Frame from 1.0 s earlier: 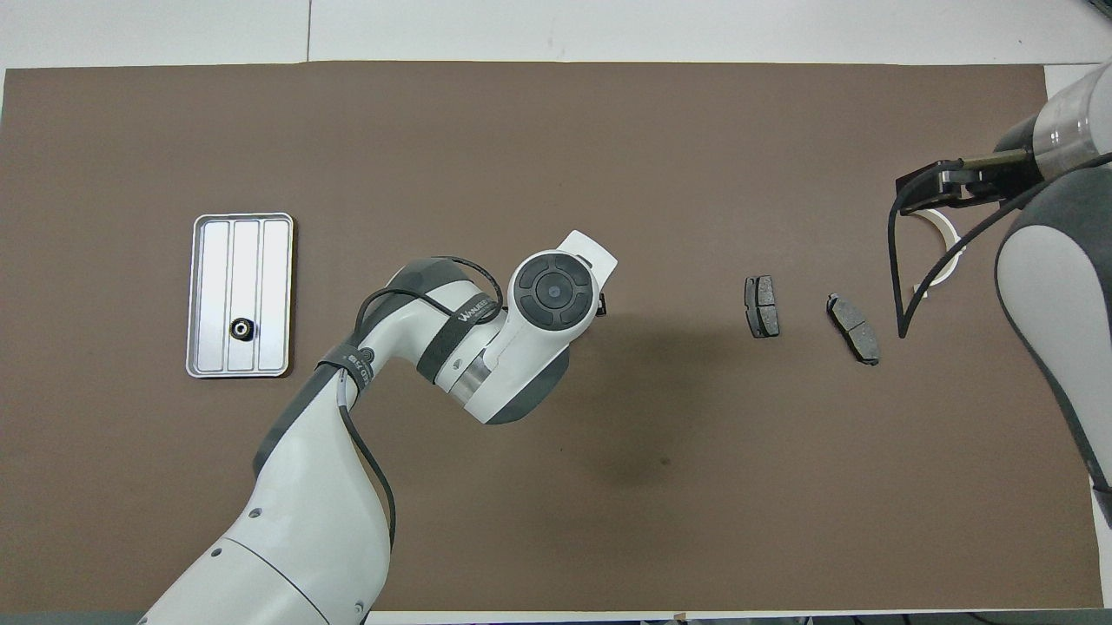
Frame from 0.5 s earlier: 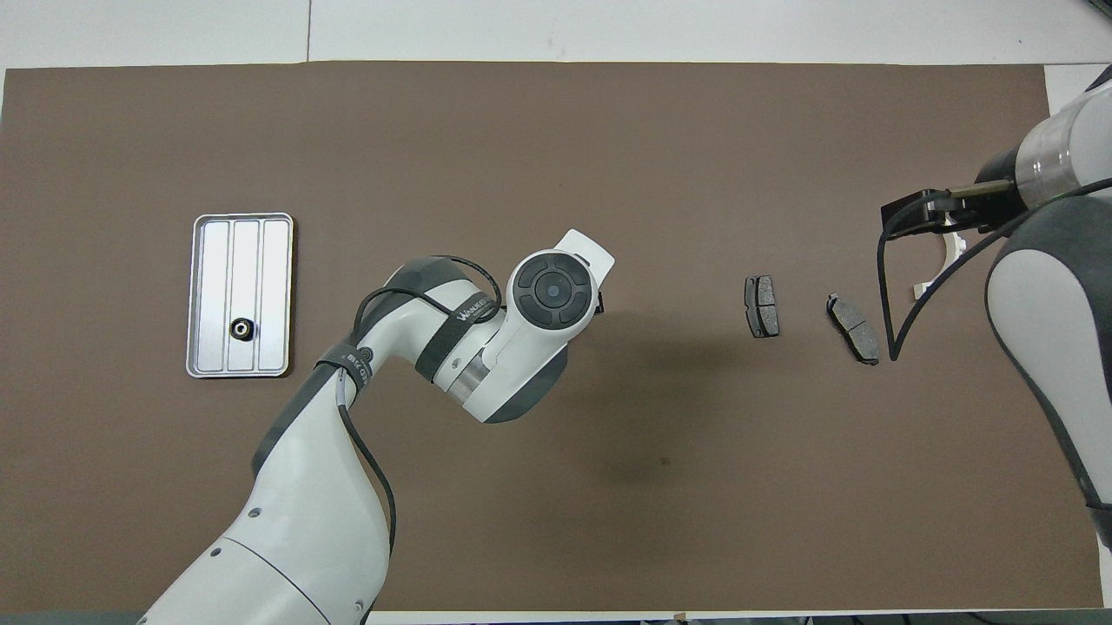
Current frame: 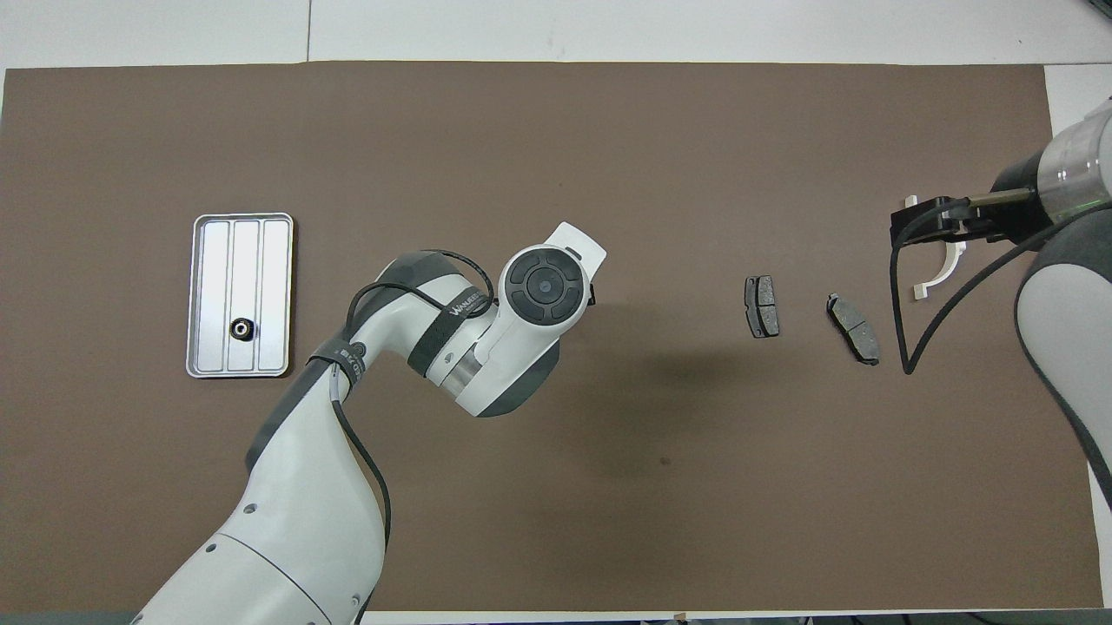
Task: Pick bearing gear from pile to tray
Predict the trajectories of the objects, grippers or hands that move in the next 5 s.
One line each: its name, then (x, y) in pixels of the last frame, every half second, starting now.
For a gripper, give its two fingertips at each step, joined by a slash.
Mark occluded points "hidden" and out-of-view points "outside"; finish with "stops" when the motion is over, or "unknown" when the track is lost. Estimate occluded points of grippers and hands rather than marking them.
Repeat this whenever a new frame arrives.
small black bearing gear: hidden hidden hidden hidden (365, 210) (227, 214) (228, 225) (246, 241) (250, 246) hidden (238, 252)
robot's left gripper: (565, 299)/(510, 307) (553, 302)/(533, 305) (545, 297)/(531, 300) (486, 262)/(471, 265) (270, 225)/(251, 225) (168, 215)/(151, 212) (226, 223)/(211, 220) (243, 240)/(229, 238) (247, 243)/(227, 240) (261, 247)/(201, 237) (199, 232)/(124, 234)
robot's right gripper: (986, 232)/(898, 237) (997, 229)/(906, 235) (997, 233)/(906, 238) (997, 255)/(907, 260) (1012, 254)/(918, 261) (1012, 254)/(919, 261) (1012, 254)/(919, 261) (1022, 254)/(928, 259) stops

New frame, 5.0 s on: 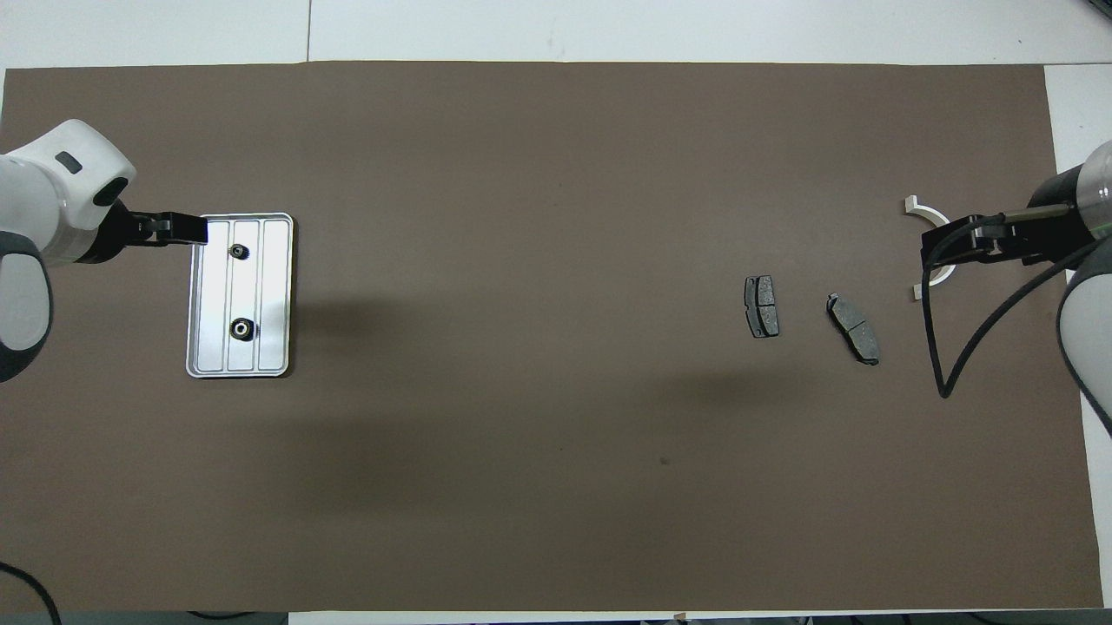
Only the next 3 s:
robot's left gripper: (195, 234)/(118, 237) (180, 242)/(87, 238) (184, 234)/(93, 231) (159, 272)/(62, 270) (148, 279)/(51, 282) (139, 283)/(42, 288) (135, 285)/(37, 290)

